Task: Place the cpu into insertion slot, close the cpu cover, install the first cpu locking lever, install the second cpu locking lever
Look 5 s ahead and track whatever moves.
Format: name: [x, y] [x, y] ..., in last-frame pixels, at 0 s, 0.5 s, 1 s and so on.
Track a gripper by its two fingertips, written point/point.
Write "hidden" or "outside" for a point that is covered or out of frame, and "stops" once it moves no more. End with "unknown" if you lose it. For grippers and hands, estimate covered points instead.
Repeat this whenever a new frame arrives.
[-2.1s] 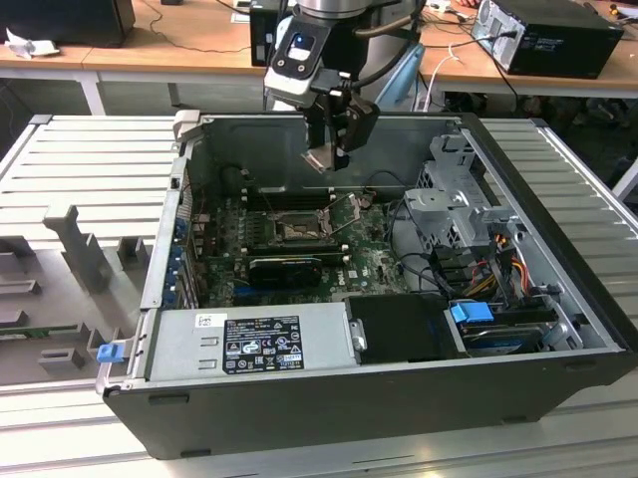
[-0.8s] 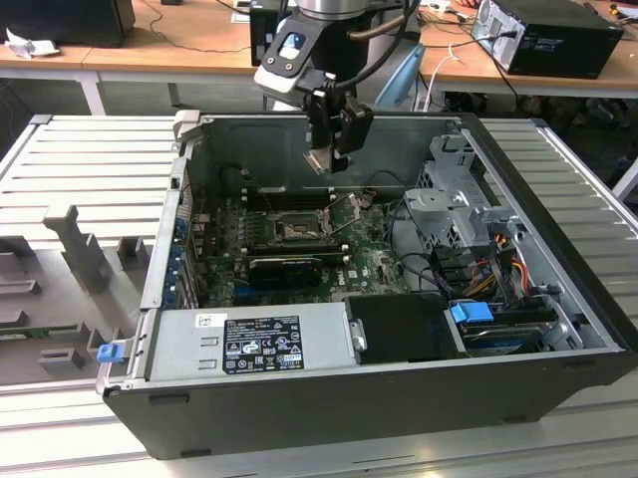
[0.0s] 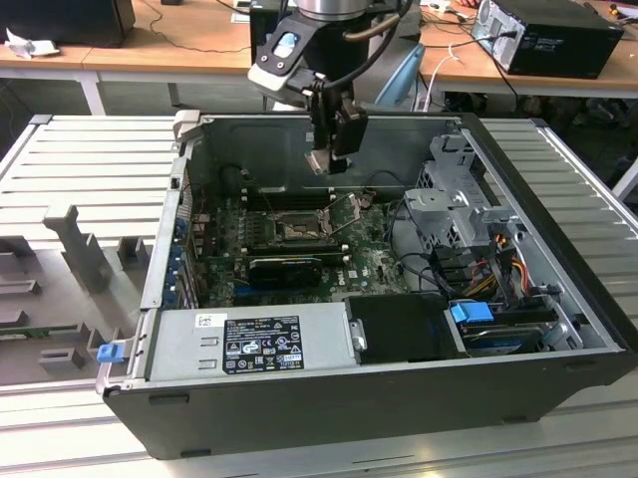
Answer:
square silver CPU: [327, 160] [327, 163] [326, 165] [326, 167] [325, 169] [325, 171] [325, 172] [325, 174] [325, 176] [324, 179] [323, 182]
gripper: [335, 172]/[323, 152] [333, 173]/[323, 153] [333, 174]/[324, 153] [331, 177]/[325, 156] [330, 182]/[323, 161] [329, 184]/[323, 163] [329, 186]/[322, 165] [328, 187]/[322, 166] [328, 189]/[322, 167] stops

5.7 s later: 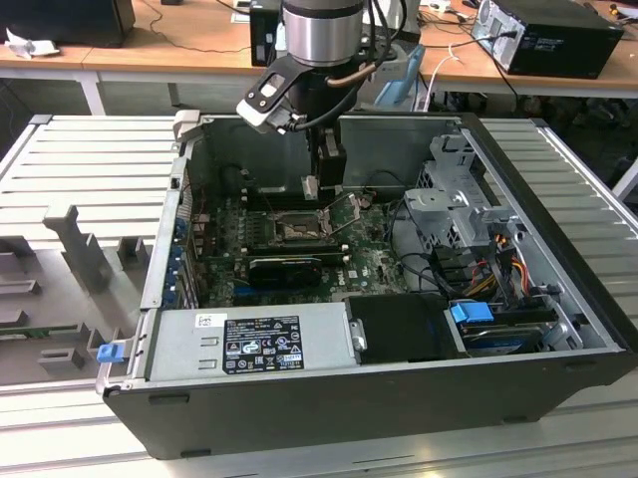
square silver CPU: [322, 187] [317, 189] [314, 190] [313, 192] [312, 197] [310, 203] [310, 207] [309, 212] [308, 214] stops
gripper: [325, 199]/[320, 178] [320, 202]/[315, 181] [316, 203]/[311, 182] [315, 204]/[310, 183] [313, 207]/[309, 186] [311, 216]/[307, 194] [311, 218]/[307, 197] [310, 225]/[306, 204] [309, 226]/[305, 205] [306, 227]/[303, 206] [304, 228]/[300, 208]

